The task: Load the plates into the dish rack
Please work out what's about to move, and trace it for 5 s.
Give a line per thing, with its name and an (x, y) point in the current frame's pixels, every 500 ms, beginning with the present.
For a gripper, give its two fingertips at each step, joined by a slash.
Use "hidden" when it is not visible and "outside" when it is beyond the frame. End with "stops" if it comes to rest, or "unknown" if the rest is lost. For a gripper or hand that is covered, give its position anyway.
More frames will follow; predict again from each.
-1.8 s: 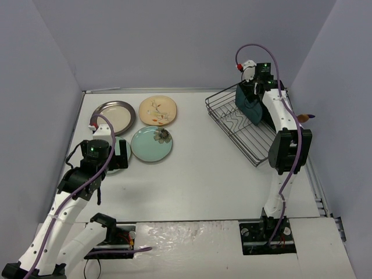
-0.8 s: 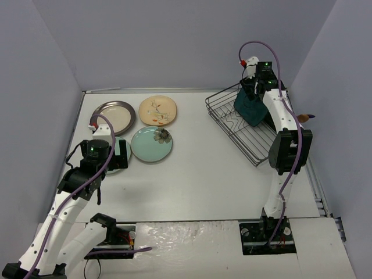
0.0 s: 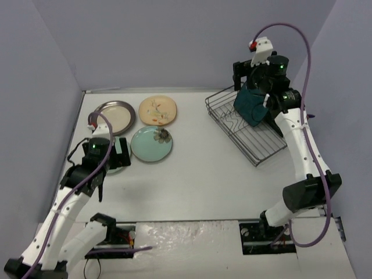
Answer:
mint green flower plate: (152, 144) (152, 144) (152, 144) (153, 143) (153, 148) (155, 149) (160, 149) (163, 149) (177, 147) (218, 116) (243, 104)
robot's left gripper: (103, 158)/(127, 155) (127, 172)/(143, 161) (139, 165)/(147, 153) (143, 157)/(146, 152) (144, 159)/(144, 158) (138, 159)/(139, 158) (143, 160)/(144, 159) (145, 158)/(146, 157) (144, 160)/(149, 155) (112, 155)/(132, 146) (96, 164)/(121, 159)
robot's right gripper: (234, 78)/(257, 70) (209, 120)/(224, 118) (209, 133)/(221, 130) (210, 135)/(222, 130) (208, 138)/(220, 133) (190, 148)/(202, 145) (174, 146)/(186, 144) (172, 150)/(176, 149) (181, 143)/(183, 143) (222, 118)/(225, 117) (256, 92)/(259, 90)

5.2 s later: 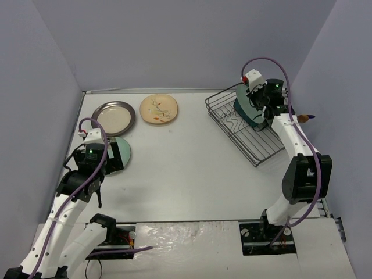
mint green flower plate: (109, 155) (109, 155) (109, 155) (109, 155) (109, 155) (109, 155) (109, 155) (109, 152) (113, 157) (131, 159) (146, 145)
robot's left gripper: (92, 165)/(117, 159) (90, 165)/(115, 159) (90, 166)/(114, 159) (91, 166)/(115, 159) (103, 180)/(119, 165) (105, 183)/(109, 166) (106, 175)/(106, 162) (107, 169)/(107, 166) (109, 173)/(109, 171) (120, 172)/(121, 170) (129, 155)/(130, 154)
robot's right gripper: (255, 98)/(258, 96) (248, 101)/(251, 99) (246, 99)/(254, 94) (242, 88)/(264, 81) (201, 128)/(215, 123) (198, 143)/(209, 136) (197, 145)/(206, 137) (197, 145)/(206, 137) (194, 147)/(204, 140) (181, 149)/(192, 146) (168, 148)/(180, 147)

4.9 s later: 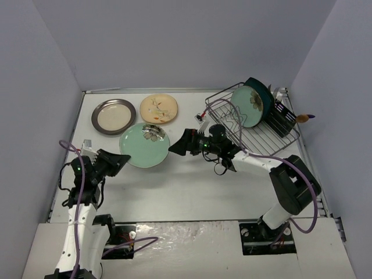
mint green flower plate: (145, 145) (153, 146) (153, 146) (191, 123) (223, 104) (244, 103) (242, 103) (243, 103) (247, 103) (246, 105) (243, 108)
robot's left gripper: (128, 156)/(128, 155) (134, 155)/(135, 154) (135, 155)/(136, 154) (121, 156)/(134, 146) (100, 159)/(121, 151) (94, 162)/(115, 154) stops
robot's right gripper: (169, 149)/(181, 147) (162, 147)/(171, 146) (167, 144)/(169, 144) (195, 136)/(198, 136) (237, 97)/(240, 95) (249, 102)/(252, 100) (249, 96)/(251, 94) (251, 96)/(254, 95) (252, 98)/(255, 96) (255, 98)/(258, 97) (248, 105)/(251, 104)

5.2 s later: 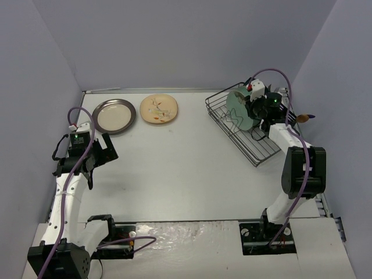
tan plate with bird pattern: (159, 109) (159, 109) (159, 109) (159, 109) (159, 109) (159, 112) (161, 122) (164, 130) (167, 130) (169, 132) (179, 134)
robot's left gripper: (93, 162)/(115, 153) (102, 160)/(121, 150) (133, 147)/(146, 133) (146, 132)/(153, 118) (151, 122)/(153, 116) (152, 121)/(153, 120) (147, 137)/(148, 135) (146, 135)/(147, 134) (149, 139)/(150, 138) (151, 139)/(151, 138) (148, 145)/(153, 139)
robot's right gripper: (247, 105)/(250, 103) (242, 94)/(261, 88) (229, 106)/(243, 106) (218, 113)/(229, 111) (214, 117)/(225, 113) (212, 119)/(223, 115) (207, 123)/(219, 123) (192, 132)/(203, 134) (181, 134)/(191, 135) (182, 133)/(184, 134) (190, 132)/(192, 132)

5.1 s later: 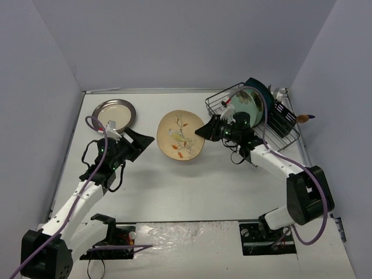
tan plate with bird pattern: (181, 135) (204, 125) (228, 115) (245, 105) (243, 101) (239, 108) (236, 112) stops
robot's left gripper: (146, 146)/(153, 138) (114, 141)/(135, 133) (97, 159)/(119, 152) (97, 160)/(118, 152) (96, 160)/(118, 153) (96, 160)/(118, 153) (95, 160)/(117, 153) (96, 160)/(116, 149) (106, 152)/(114, 136) (107, 134)/(110, 119) (109, 129)/(109, 127)
robot's right gripper: (196, 130)/(198, 130) (238, 100)/(240, 99) (249, 101)/(251, 100) (253, 91)/(255, 90) (249, 90)/(251, 89) (243, 94)/(244, 93) (234, 99)/(244, 93) (233, 87)/(255, 81) (218, 118)/(231, 117) (212, 124)/(223, 118) (211, 126)/(222, 119)

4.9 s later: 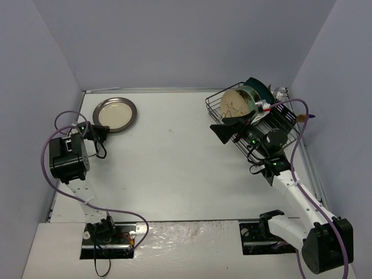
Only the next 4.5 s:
cream plate with metallic rim: (115, 115) (117, 120) (140, 124) (151, 132) (155, 137) (158, 139) (179, 137) (218, 110) (230, 104) (230, 105)
robot's left gripper: (109, 130)/(109, 127) (109, 132)/(109, 131) (126, 135)/(127, 134) (132, 141)/(133, 139) (136, 145)/(137, 144) (137, 146)/(137, 145) (129, 153)/(138, 146) (101, 150)/(123, 143) (92, 158)/(116, 152) (90, 158)/(114, 152)
robot's right gripper: (211, 125)/(222, 119) (208, 127)/(219, 120) (193, 131)/(205, 129) (175, 138)/(187, 136) (170, 137)/(180, 137) (173, 135)/(175, 135) (193, 134)/(194, 133) (229, 100)/(231, 99) (238, 92)/(240, 90) (235, 94)/(237, 93)

